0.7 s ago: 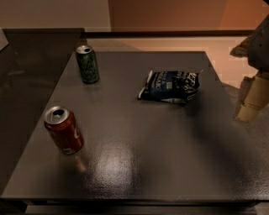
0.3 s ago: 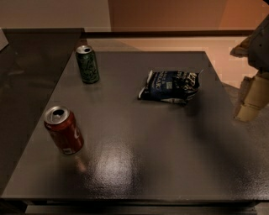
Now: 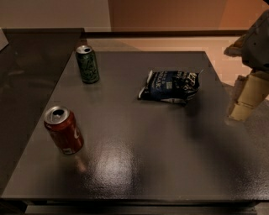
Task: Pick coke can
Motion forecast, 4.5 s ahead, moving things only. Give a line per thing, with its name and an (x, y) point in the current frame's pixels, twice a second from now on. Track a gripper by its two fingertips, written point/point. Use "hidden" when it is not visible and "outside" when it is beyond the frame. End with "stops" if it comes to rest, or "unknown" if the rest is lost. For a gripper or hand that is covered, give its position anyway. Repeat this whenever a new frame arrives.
robot gripper: (232, 123)/(224, 52) (206, 125)/(200, 54) (177, 132)/(175, 60) (145, 141)/(148, 69) (114, 149)/(121, 77) (92, 157)/(104, 87) (74, 160)/(88, 93) (59, 159)/(73, 99) (52, 148)/(63, 107) (49, 138)/(58, 109)

